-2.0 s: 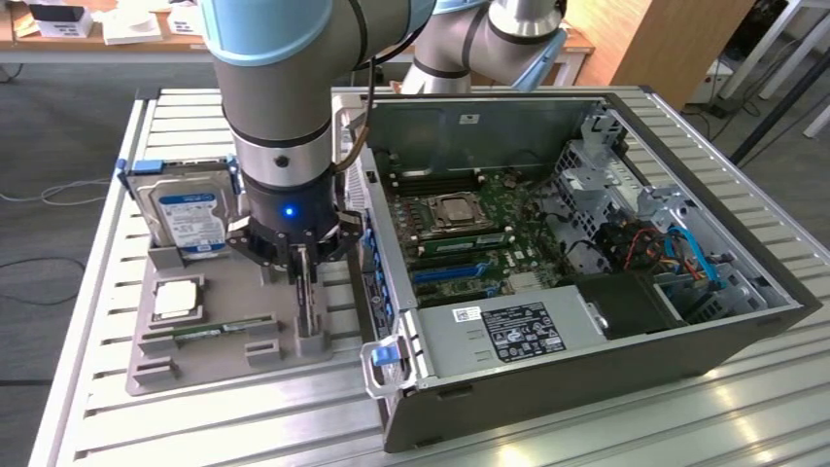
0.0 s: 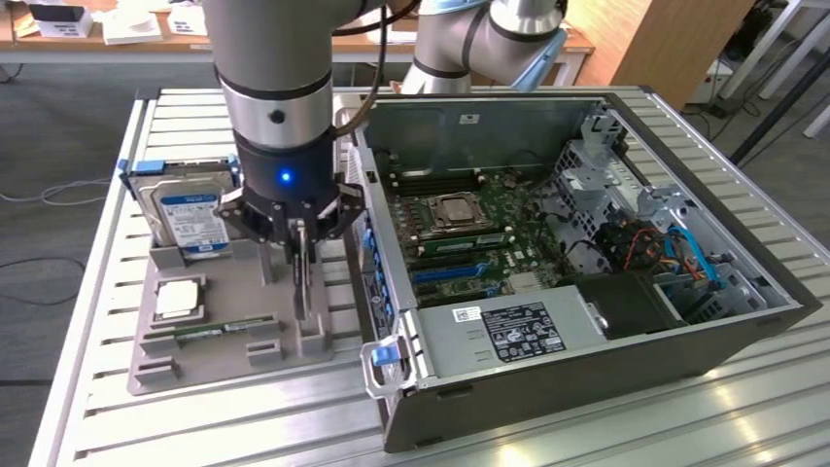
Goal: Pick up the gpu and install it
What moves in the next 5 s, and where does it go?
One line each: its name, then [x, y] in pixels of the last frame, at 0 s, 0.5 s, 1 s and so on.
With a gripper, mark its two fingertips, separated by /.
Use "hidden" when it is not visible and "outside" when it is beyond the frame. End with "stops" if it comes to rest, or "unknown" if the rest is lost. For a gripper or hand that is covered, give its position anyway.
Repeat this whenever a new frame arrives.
graphics card: [301, 261] [300, 249] [299, 238] [298, 227] [297, 215] [297, 205] [297, 196] [297, 186] [297, 174] [298, 161] [299, 150]
gripper: [310, 258]/[293, 260] [309, 249]/[292, 250] [309, 240]/[291, 241] [309, 228]/[290, 229] [308, 215]/[289, 216] [308, 204]/[289, 205] [308, 195]/[289, 196] [308, 185]/[288, 185] [309, 171]/[289, 172] [310, 156]/[289, 157] [310, 145]/[289, 145]

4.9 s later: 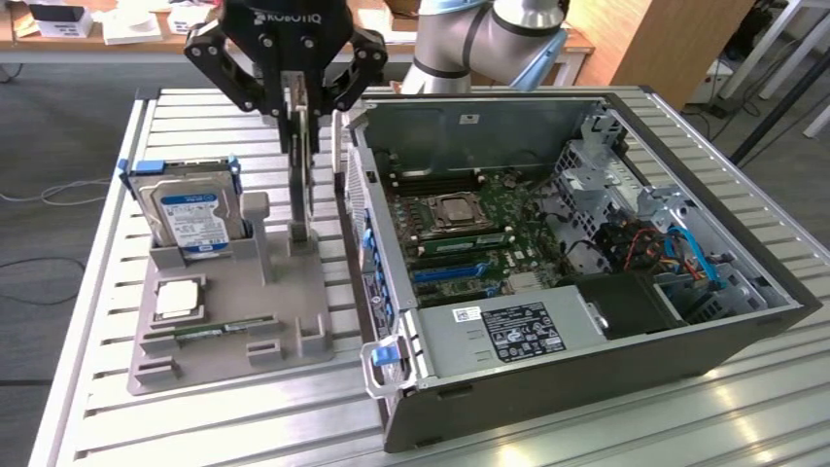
graphics card: [298, 150] [301, 147] [303, 144] [329, 143] [355, 141] [380, 140] [406, 139] [435, 138] [461, 137] [485, 136] [504, 135]
gripper: [310, 147]/[289, 147] [311, 141]/[289, 141] [314, 140]/[292, 140] [330, 139]/[309, 140] [356, 138]/[336, 138] [382, 136]/[362, 137] [406, 135]/[387, 135] [433, 134]/[415, 134] [458, 132]/[440, 132] [481, 131]/[463, 131] [503, 130]/[485, 130]

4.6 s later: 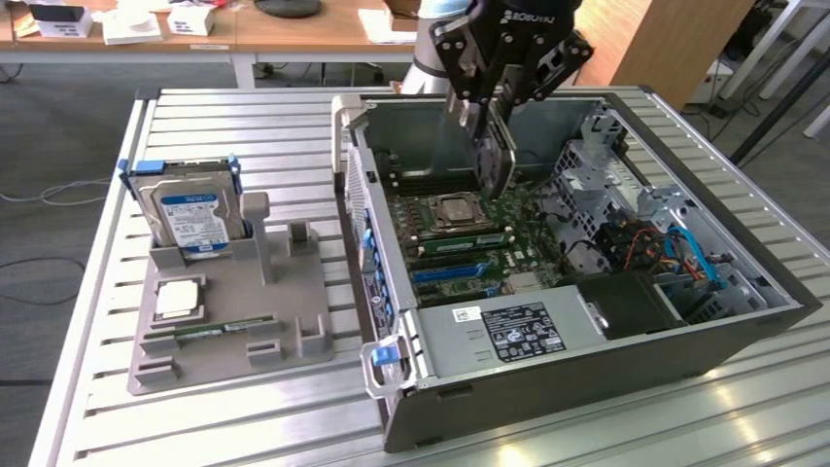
graphics card: [490, 136] [507, 135] [524, 134] [542, 133] [548, 132] [548, 131] [544, 128] [542, 126] [540, 125] stops
gripper: [485, 131]/[468, 131] [506, 130]/[489, 130] [524, 129]/[507, 129] [543, 128]/[527, 128] [555, 128]/[539, 128] [554, 127]/[538, 127] [551, 123]/[535, 123] [548, 120]/[532, 120] [545, 116]/[529, 116] stops

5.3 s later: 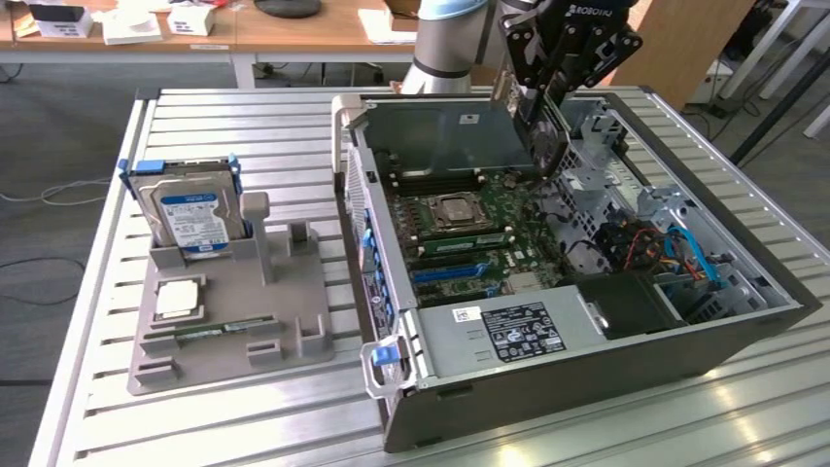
graphics card: [534, 122] [534, 121] [534, 121] [532, 121] [530, 122] [529, 122] [526, 122] [524, 123] [521, 123] stops

